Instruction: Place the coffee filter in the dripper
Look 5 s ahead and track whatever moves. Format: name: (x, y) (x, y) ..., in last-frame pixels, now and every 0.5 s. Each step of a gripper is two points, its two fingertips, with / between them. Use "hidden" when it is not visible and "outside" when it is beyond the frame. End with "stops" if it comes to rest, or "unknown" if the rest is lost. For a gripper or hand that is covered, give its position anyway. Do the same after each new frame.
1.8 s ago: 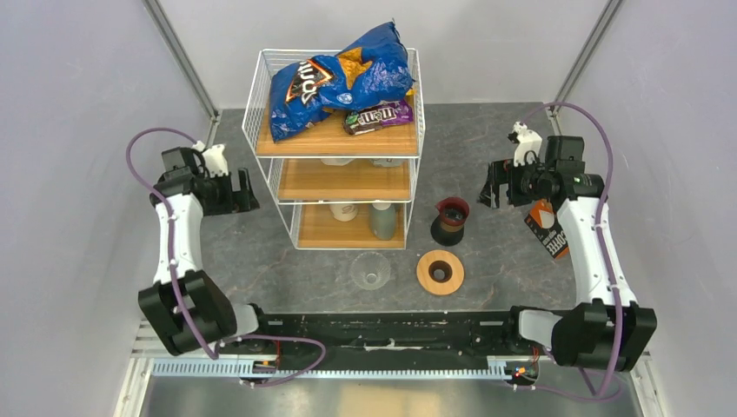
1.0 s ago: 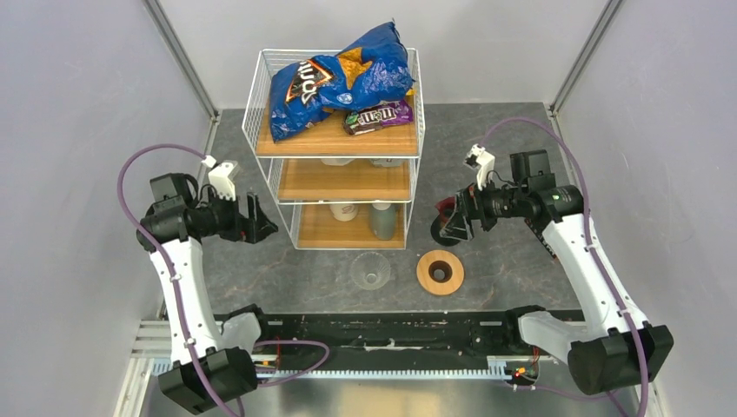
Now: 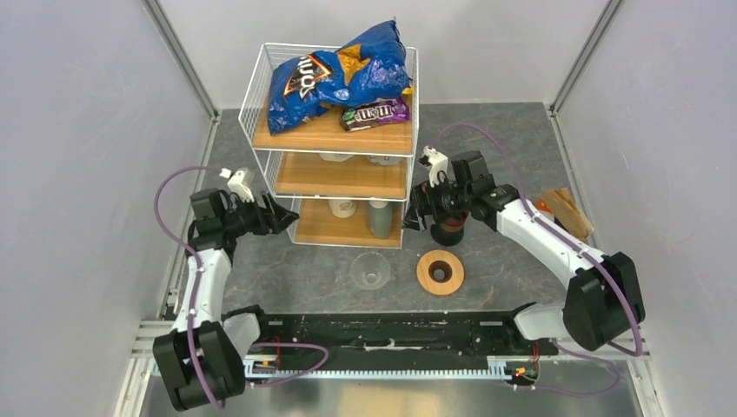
white wire shelf rack with snacks: (335, 144) (328, 131) (323, 109) (321, 90) (320, 84) stops
dark red coffee carafe: (450, 221) (450, 221) (450, 221) (450, 221) (450, 221) (450, 221) (450, 221) (450, 221) (435, 220) (419, 218) (403, 216)
robot's left gripper: (280, 215)/(298, 215) (283, 207)/(300, 206) (285, 188)/(300, 187) (285, 158)/(299, 157) (279, 166)/(296, 163) (257, 176)/(277, 175) (257, 178)/(278, 179) (257, 179)/(279, 181) (258, 183)/(279, 184) (257, 188)/(280, 193) (280, 204)/(298, 220)
robot's right gripper: (402, 225)/(422, 213) (394, 214)/(416, 204) (390, 185)/(414, 178) (387, 152)/(412, 146) (411, 151)/(436, 146) (458, 192)/(482, 174) (479, 248)/(489, 225) (468, 228)/(471, 208) (459, 230)/(459, 217) (438, 233)/(437, 219) (418, 219)/(417, 206)

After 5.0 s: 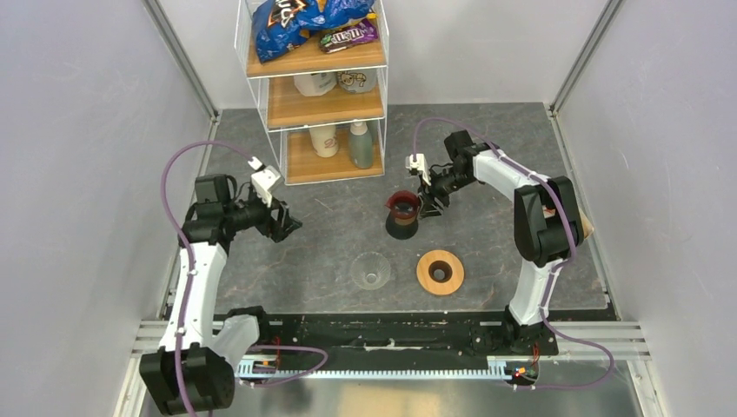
wooden dripper holder ring: (440, 272) (440, 272) (440, 272) (440, 272) (440, 272) (440, 272) (441, 272) (441, 263) (431, 221) (420, 212) (407, 203)
robot's left gripper: (284, 205)/(301, 223) (334, 229)/(342, 249) (346, 234)/(355, 256) (351, 234)/(361, 256) (354, 240)/(363, 262) (353, 238)/(363, 262) (352, 235)/(363, 259) (354, 225)/(367, 247) (374, 215)/(387, 229) (391, 209)/(401, 216) (396, 201)/(396, 201)
robot's right gripper: (417, 218)/(416, 205) (409, 221)/(408, 206) (446, 197)/(452, 176) (464, 243)/(476, 227) (467, 247)/(480, 232) (450, 268)/(463, 248) (444, 271)/(455, 252) (446, 262)/(452, 252) (435, 204)/(442, 192) (425, 205)/(432, 192) (417, 202)/(427, 182)

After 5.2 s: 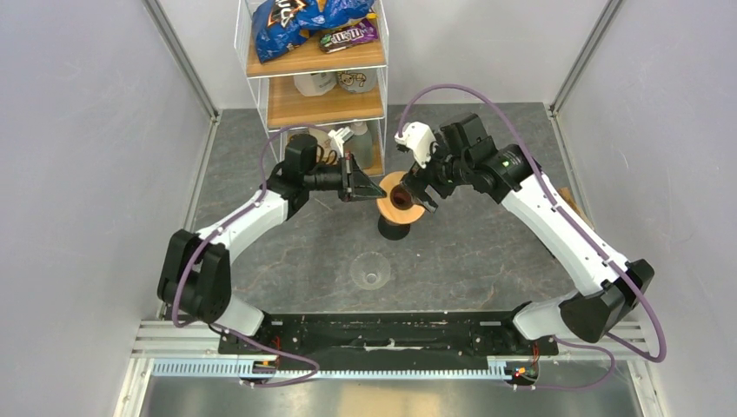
wooden dripper holder ring: (401, 198) (394, 182) (393, 190) (393, 193) (393, 195) stops
robot's left gripper: (385, 194)/(385, 194) (378, 181)/(378, 181) (377, 188)/(377, 188) (377, 191)/(377, 191) (377, 193)/(377, 193) (376, 196)/(376, 195) (372, 202)/(374, 196) (349, 199)/(355, 186) (333, 220)/(344, 227) (342, 250)/(351, 263) (346, 252)/(355, 265)
robot's right gripper: (415, 199)/(432, 170) (430, 185)/(452, 163) (429, 190)/(451, 168) (428, 192)/(450, 171) (429, 193)/(450, 173) (429, 193)/(450, 173) (428, 193)/(450, 173) (429, 193)/(451, 172) (437, 200)/(460, 180) (444, 204)/(469, 185) (445, 204)/(470, 185)

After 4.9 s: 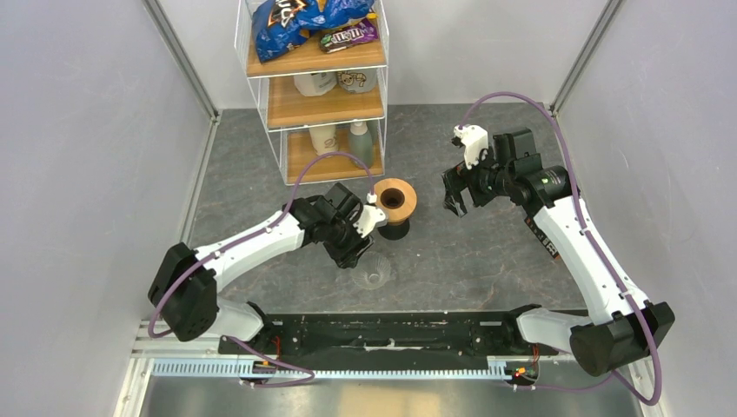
clear glass dripper cone: (371, 271) (376, 264) (381, 257) (386, 244) (388, 193) (393, 189) stops
robot's left gripper: (346, 252)/(355, 265) (355, 248)/(362, 259) (366, 265)/(366, 265) (379, 223)/(379, 223) (374, 185)/(374, 185) (378, 185)/(378, 185) (378, 182)/(378, 182) (379, 183)/(379, 183) (377, 183)/(382, 184) (371, 182)/(382, 181) (364, 180)/(370, 178)
robot's right gripper: (445, 204)/(470, 185) (445, 204)/(470, 185) (445, 202)/(471, 184) (448, 199)/(474, 182) (450, 197)/(478, 181) (451, 195)/(478, 178) (452, 194)/(479, 178) (452, 194)/(479, 177) (452, 194)/(479, 177) (444, 193)/(470, 176) (418, 178)/(436, 168)

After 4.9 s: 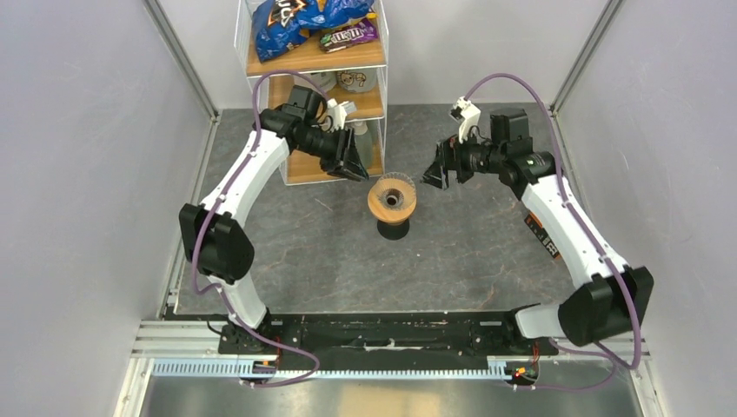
robot's left gripper: (362, 179)/(368, 178) (369, 180)/(374, 179) (364, 184)/(370, 183) (362, 179)/(368, 177) (370, 180)/(376, 177) (373, 183)/(379, 181) (377, 188)/(381, 186) (381, 185)/(383, 184) stops
robot's right gripper: (420, 179)/(439, 167) (413, 177)/(426, 173) (413, 175)/(425, 172) (415, 175)/(424, 173) (413, 179)/(420, 177) (412, 180)/(418, 179) (413, 183)/(419, 182) (412, 183)/(416, 182) stops

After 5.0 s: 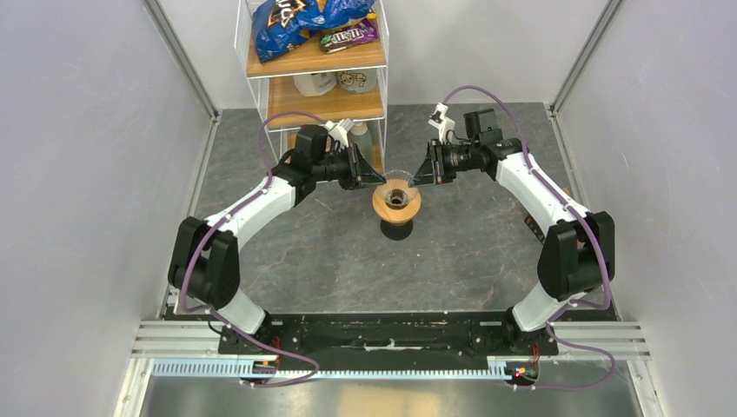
robot's left gripper: (384, 182)/(385, 181) (384, 182)/(386, 181) (386, 182)/(387, 182) (386, 182)/(387, 182) (387, 182)/(388, 181) (387, 183)/(388, 183) (390, 180)/(391, 180) (387, 187)/(388, 187) (384, 189)/(390, 189) (376, 199)/(390, 196) (377, 181)/(391, 179)
robot's right gripper: (411, 184)/(413, 184) (410, 185)/(412, 184) (411, 185)/(413, 185) (411, 185)/(413, 185) (412, 185)/(414, 185) (412, 186)/(414, 186) (413, 185)/(416, 185) (412, 187)/(414, 186) (412, 188)/(419, 186) (411, 190)/(423, 186) (415, 175)/(429, 170)

